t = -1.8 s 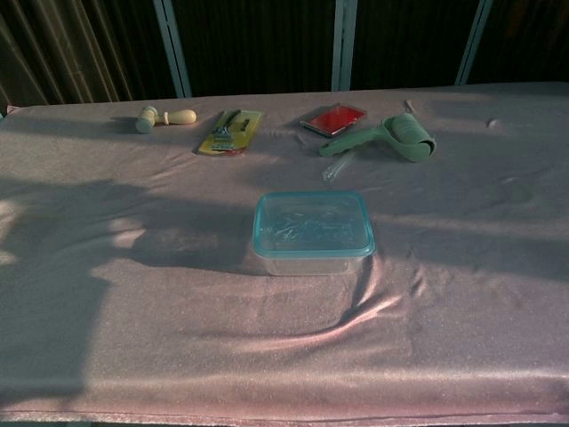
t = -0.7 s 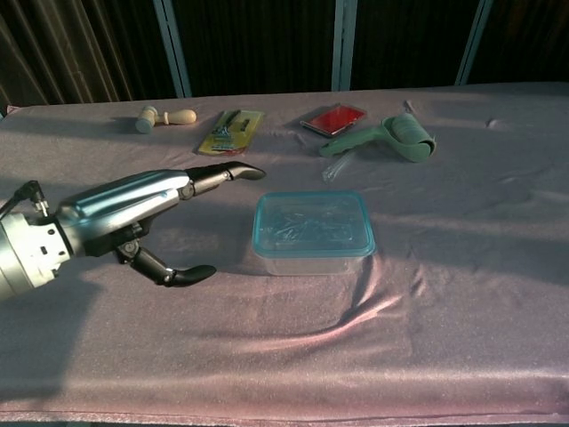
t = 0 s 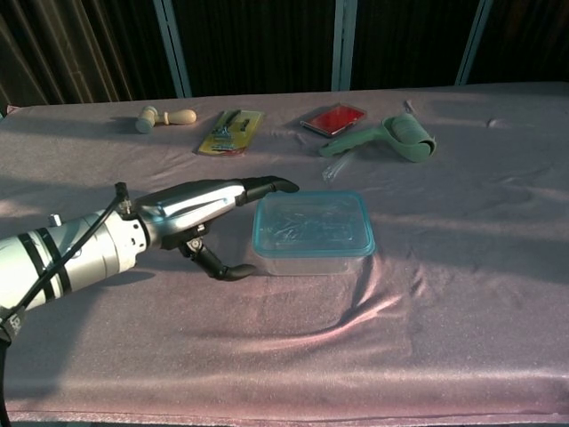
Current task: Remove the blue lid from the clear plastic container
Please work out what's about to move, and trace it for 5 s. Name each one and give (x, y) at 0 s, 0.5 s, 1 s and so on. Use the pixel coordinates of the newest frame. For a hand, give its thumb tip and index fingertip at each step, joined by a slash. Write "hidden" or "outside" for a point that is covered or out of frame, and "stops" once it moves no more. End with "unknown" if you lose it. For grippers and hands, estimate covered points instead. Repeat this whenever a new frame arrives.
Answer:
blue plastic lid: (313, 224) (313, 224) (314, 219) (321, 220) (342, 238) (357, 246) (361, 248) (356, 247) (353, 248) stops
clear plastic container: (313, 237) (313, 236) (314, 233) (320, 236) (340, 254) (355, 262) (358, 265) (353, 264) stops
left robot hand: (255, 269)/(299, 189) (280, 269)/(319, 190) (298, 267)/(332, 189) (307, 272)/(339, 190) (323, 294)/(357, 205) (338, 302)/(371, 209) (340, 306)/(374, 212) (336, 305)/(370, 211) stops
right robot hand: outside outside outside outside (567, 191)/(532, 125) (476, 266)/(440, 222) (433, 286)/(414, 257) (420, 281)/(412, 264) (422, 278)/(417, 265) (419, 275)/(414, 266) (416, 276)/(409, 265)

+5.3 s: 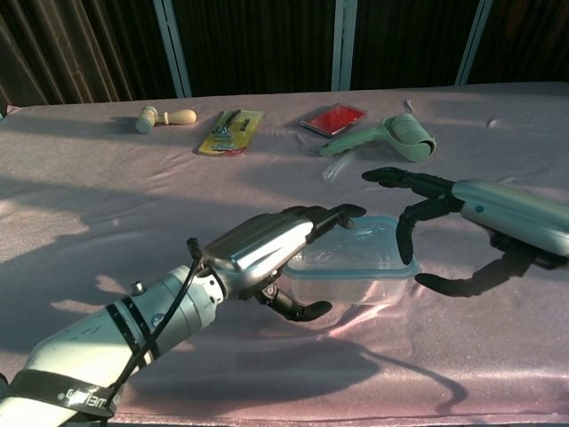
blue plastic lid: (350, 246) (349, 246) (349, 246) (348, 244) (346, 241) (344, 238) (343, 240) (342, 244) (344, 243) (348, 214) (380, 178)
left robot hand: (332, 305)/(365, 212) (330, 305)/(364, 212) (331, 305)/(365, 212) (331, 304)/(365, 214) (329, 302)/(364, 214) (325, 299)/(362, 214) (325, 303)/(364, 216) (327, 305)/(366, 217) (328, 296)/(367, 205) (317, 253)/(351, 155) (228, 212)/(257, 117)
right robot hand: (415, 278)/(407, 264) (413, 274)/(408, 261) (417, 270)/(415, 257) (416, 261)/(414, 249) (414, 249)/(412, 238) (410, 241)/(409, 230) (408, 234)/(407, 223) (399, 233)/(397, 223) (384, 244)/(384, 234) (386, 222)/(393, 215) (417, 180)/(425, 173)

